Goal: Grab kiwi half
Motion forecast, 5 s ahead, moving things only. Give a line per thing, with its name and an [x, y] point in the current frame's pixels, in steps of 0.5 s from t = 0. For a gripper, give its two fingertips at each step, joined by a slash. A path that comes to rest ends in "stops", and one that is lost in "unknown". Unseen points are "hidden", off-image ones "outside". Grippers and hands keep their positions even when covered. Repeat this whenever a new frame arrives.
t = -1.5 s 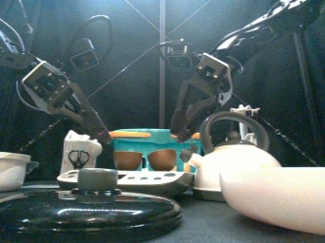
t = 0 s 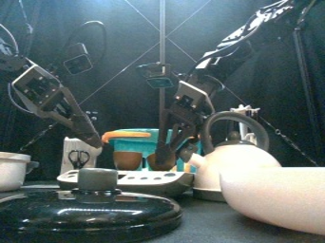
brown kiwi half: [162, 160] [167, 160] [168, 150] [159, 116] [151, 80] [150, 66] [147, 61] [145, 55] stops
left gripper: [102, 144]/[99, 147] [102, 144]/[99, 147] [102, 143]/[99, 146] [116, 96]/[116, 113] [124, 62]/[123, 88] [126, 47]/[126, 76] [134, 42]/[133, 73] [142, 37]/[140, 70] [146, 36]/[143, 70] [145, 36]/[142, 70] [145, 39]/[141, 68]
right gripper: [158, 159]/[163, 163] [160, 157]/[164, 162] [160, 147]/[165, 152] [152, 110]/[156, 117] [145, 72]/[148, 81] [142, 59]/[147, 68] [139, 54]/[145, 64] [136, 49]/[142, 60] stops

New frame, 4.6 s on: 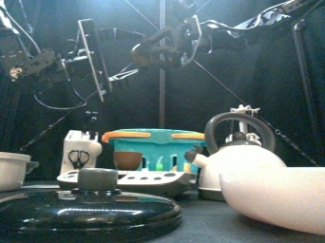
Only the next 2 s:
brown kiwi half: [144, 55] [145, 54] [144, 59] [140, 69] [132, 85]
left gripper: [145, 36]/[141, 69] [145, 40]/[141, 67] [146, 45]/[140, 73] [144, 55]/[137, 81] [141, 72]/[129, 94]
right gripper: [135, 50]/[142, 60] [136, 49]/[142, 60] [139, 54]/[144, 66] [158, 63]/[155, 81] [189, 78]/[184, 94]

